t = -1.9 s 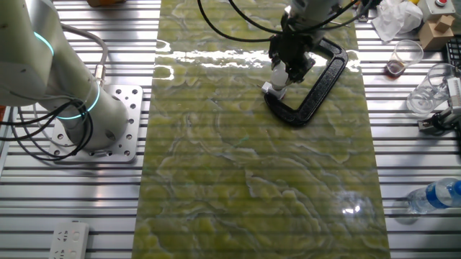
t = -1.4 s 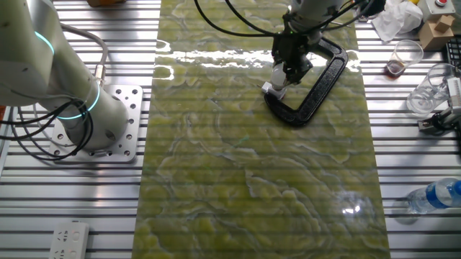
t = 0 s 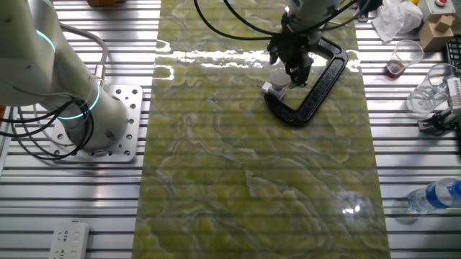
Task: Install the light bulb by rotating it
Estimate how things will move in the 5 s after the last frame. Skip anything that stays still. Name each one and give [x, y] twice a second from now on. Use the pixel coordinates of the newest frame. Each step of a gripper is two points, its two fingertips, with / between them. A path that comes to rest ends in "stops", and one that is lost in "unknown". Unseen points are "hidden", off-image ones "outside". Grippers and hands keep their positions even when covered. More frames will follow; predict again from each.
gripper: [274, 63]/[292, 85] [271, 66]/[295, 83] [269, 69]/[297, 79] [268, 71]/[298, 77] [268, 72]/[297, 77] [268, 73]/[297, 77] [271, 75]/[293, 77] [273, 75]/[290, 77] [274, 74]/[290, 79] [275, 73]/[290, 80] [276, 71]/[289, 82]

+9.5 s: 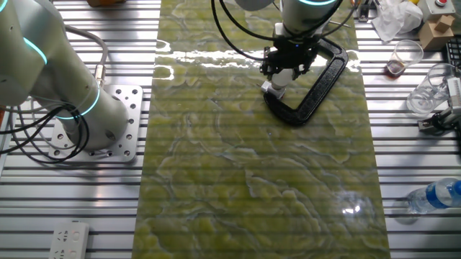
gripper: [271, 78]/[292, 77] [273, 77]/[290, 78] [273, 76]/[289, 79] [274, 74]/[289, 81] [274, 73]/[288, 82] [275, 73]/[288, 83] [276, 72]/[287, 84] stops

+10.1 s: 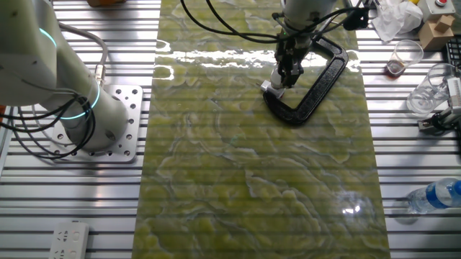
gripper: [280, 70]/[283, 84] [280, 70]/[284, 85] [280, 70]/[284, 84] [280, 70]/[284, 84] [277, 65]/[288, 87] [273, 66]/[292, 86] [270, 69]/[294, 83] [268, 70]/[296, 81] [269, 72]/[295, 80] stops

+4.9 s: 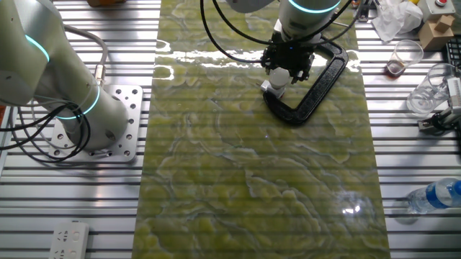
gripper: [271, 72]/[292, 80] [271, 72]/[291, 81] [273, 73]/[289, 80] [274, 73]/[288, 81] [276, 71]/[286, 84] [279, 70]/[283, 85] [280, 70]/[282, 85] [279, 67]/[284, 88] [276, 69]/[287, 86] [271, 68]/[293, 85] [270, 70]/[293, 83]

